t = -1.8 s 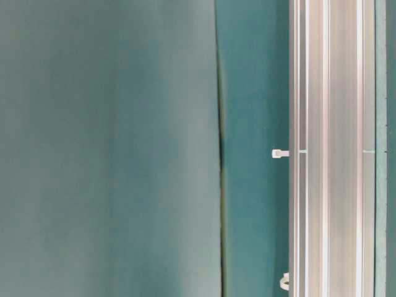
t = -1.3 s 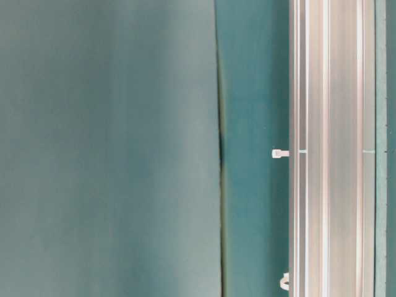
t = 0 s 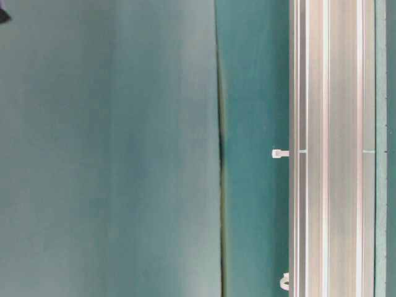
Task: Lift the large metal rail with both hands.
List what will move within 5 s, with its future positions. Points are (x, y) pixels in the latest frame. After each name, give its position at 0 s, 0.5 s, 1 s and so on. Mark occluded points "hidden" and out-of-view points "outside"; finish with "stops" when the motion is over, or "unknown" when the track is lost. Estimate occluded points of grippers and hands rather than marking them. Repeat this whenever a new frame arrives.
large metal rail: (332, 151) (332, 151) (332, 151) (332, 151) (332, 151) (277, 151) (130, 146) (1, 139) hidden hidden hidden

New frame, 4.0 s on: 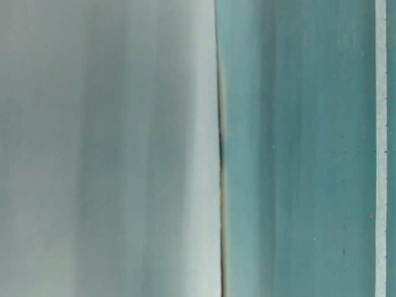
large metal rail: hidden hidden hidden (182, 153) (253, 155) (291, 152) (314, 153) (329, 151) (333, 148) stops

